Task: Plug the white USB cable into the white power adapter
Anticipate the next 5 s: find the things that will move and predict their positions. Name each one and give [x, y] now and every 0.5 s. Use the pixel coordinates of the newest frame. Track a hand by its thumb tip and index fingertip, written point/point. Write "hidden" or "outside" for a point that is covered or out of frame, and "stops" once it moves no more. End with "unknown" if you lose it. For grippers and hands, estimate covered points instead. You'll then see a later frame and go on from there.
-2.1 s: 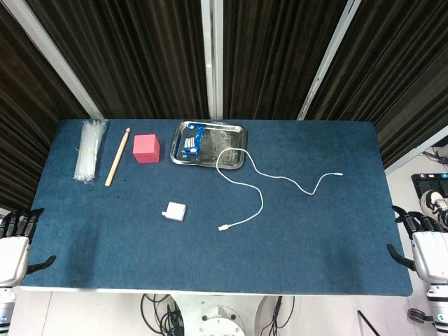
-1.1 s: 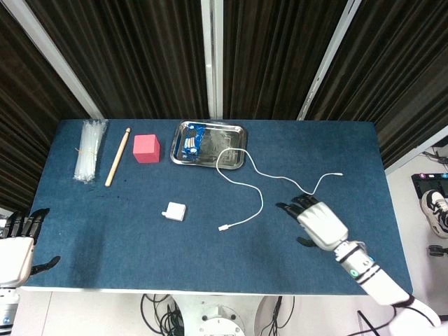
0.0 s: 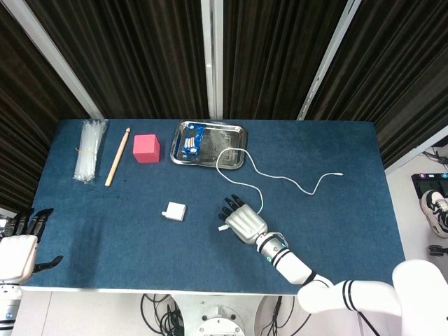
white USB cable: [265, 183] [265, 184] [268, 186] [268, 186] [268, 186] [268, 186] [268, 185] [270, 182] [272, 178] [276, 175] [277, 175]
left robot hand: [62, 256]/[53, 209] [63, 256]/[54, 209] [65, 255]/[56, 208] [65, 256]/[56, 208] [65, 256]/[57, 208] [65, 255]/[57, 208] [67, 254]/[59, 207] [92, 244]/[95, 199] [129, 231]/[148, 190] [157, 228]/[177, 194] [167, 225]/[185, 199]
right robot hand: [231, 230]/[220, 217] [232, 239]/[223, 232] [249, 243]/[240, 235] [251, 242]/[242, 234] [251, 243]/[242, 236] [251, 242]/[242, 236] [251, 241]/[242, 234] [258, 230]/[249, 222] [270, 214]/[263, 205] [286, 204]/[279, 195] [288, 206]/[281, 196]

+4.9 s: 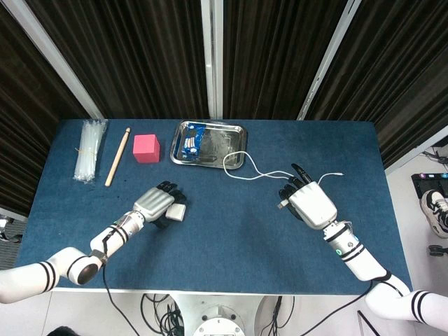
white power adapter: [175, 211] [175, 211] [174, 210] [172, 208] [177, 199] [192, 193] [200, 192] [205, 192] stops
white USB cable: [277, 175] [277, 176] [276, 177] [270, 178] [265, 178] [263, 176] stops
left robot hand: [167, 225]/[186, 199] [169, 223]/[185, 200] [169, 220]/[182, 199] [169, 220]/[178, 195] [174, 213]/[182, 186] [189, 207]/[194, 180] [198, 206]/[203, 178] [202, 205]/[207, 178] [204, 205]/[209, 178] stops
right robot hand: [288, 206]/[281, 196] [289, 206]/[282, 196] [283, 209]/[277, 199] [257, 207]/[251, 196] [229, 204]/[224, 192] [227, 196]/[223, 184] [225, 193]/[222, 182] stops

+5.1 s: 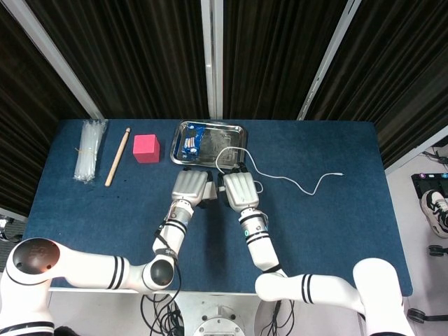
white power adapter: [207, 191] [208, 191] [208, 191] [208, 191] [209, 192] [209, 192] [208, 192] [206, 192] [202, 192] [185, 194] [180, 202]
left robot hand: [205, 205]/[211, 177] [206, 205]/[211, 177] [206, 205]/[211, 177] [206, 205]/[211, 177] [206, 206]/[211, 178] [207, 206]/[212, 178] [206, 207]/[211, 178] [205, 206]/[210, 178] [200, 206]/[206, 178] [181, 209]/[188, 178] [133, 204]/[136, 171]
right robot hand: [223, 193]/[220, 182] [221, 195]/[218, 183] [225, 194]/[221, 182] [230, 194]/[225, 182] [228, 195]/[225, 183] [229, 195]/[225, 183] [227, 195]/[224, 183] [226, 195]/[222, 184] [228, 197]/[224, 180] [252, 201]/[245, 161] [307, 199]/[307, 157]

